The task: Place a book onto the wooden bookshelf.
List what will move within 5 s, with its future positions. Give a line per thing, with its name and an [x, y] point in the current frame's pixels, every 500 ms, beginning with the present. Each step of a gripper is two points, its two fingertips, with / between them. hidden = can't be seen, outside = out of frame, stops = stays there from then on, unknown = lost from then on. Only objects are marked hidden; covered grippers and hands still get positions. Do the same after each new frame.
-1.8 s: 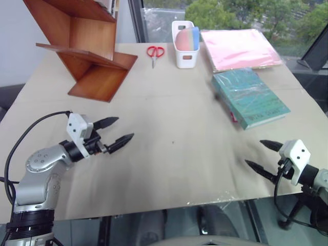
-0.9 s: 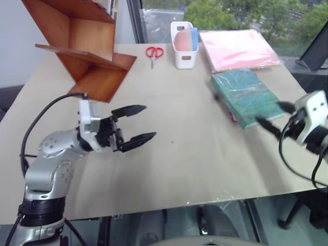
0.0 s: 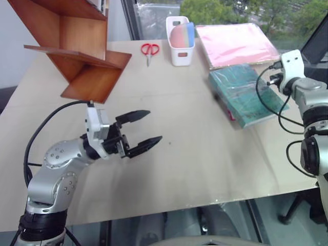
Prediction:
teal plastic-wrapped book: [246, 95] [244, 94] [244, 94] [243, 95] [240, 96] [236, 97] [240, 97] [240, 96] [239, 96] [237, 97] [235, 98]
left gripper: [151, 112]/[162, 136] [145, 111]/[159, 135] [144, 109]/[159, 133] [146, 108]/[161, 132] [148, 108]/[162, 133] stops
right gripper: [274, 84]/[287, 77] [264, 71]/[276, 67] [246, 79]/[255, 75] [234, 85]/[242, 80] [237, 87]/[244, 82] [241, 89]/[248, 84] [255, 77]/[268, 74] [274, 78]/[283, 70] [270, 90]/[276, 79] [266, 92]/[271, 81] [262, 91]/[269, 82]

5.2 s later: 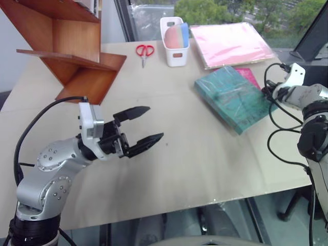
teal plastic-wrapped book: [235, 98] [236, 100] [239, 102] [242, 103] [243, 103] [243, 103] [243, 103] [243, 103] [243, 103] [230, 92] [210, 75]
left gripper: [151, 108]/[164, 133] [156, 107]/[169, 132] [173, 105]/[183, 129] [198, 108]/[197, 116] [221, 108]/[211, 117] [236, 110]/[224, 122] [230, 101]/[221, 114] [228, 101]/[221, 112] [225, 104]/[222, 111] [213, 95]/[210, 99] [193, 79]/[189, 78]
right gripper: [261, 91]/[268, 82] [271, 80]/[285, 77] [249, 104]/[266, 94] [239, 143]/[261, 127] [241, 148]/[268, 133] [244, 148]/[273, 136] [240, 142]/[270, 131] [238, 135]/[269, 125] [238, 135]/[269, 125] [236, 131]/[266, 120] [234, 124]/[261, 110]

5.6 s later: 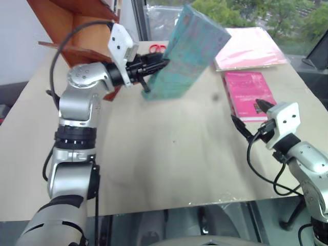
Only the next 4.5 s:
teal plastic-wrapped book: [184, 54] [153, 38] [119, 29] [97, 32] [79, 35] [77, 40] stops
left gripper: [170, 60]/[165, 54] [143, 42]/[140, 33] [109, 32]/[107, 22] [90, 35]/[87, 26] [71, 40]/[66, 25] [76, 49]/[62, 19] [133, 59]/[129, 59] [120, 50]/[121, 58] [124, 73]/[131, 82] [125, 95]/[141, 107]
right gripper: [231, 115]/[256, 99] [223, 108]/[246, 93] [214, 100]/[234, 83] [204, 90]/[225, 67] [197, 83]/[218, 55] [199, 85]/[220, 58] [204, 81]/[225, 54] [205, 81]/[227, 55] [210, 102]/[229, 79] [216, 132]/[233, 113]

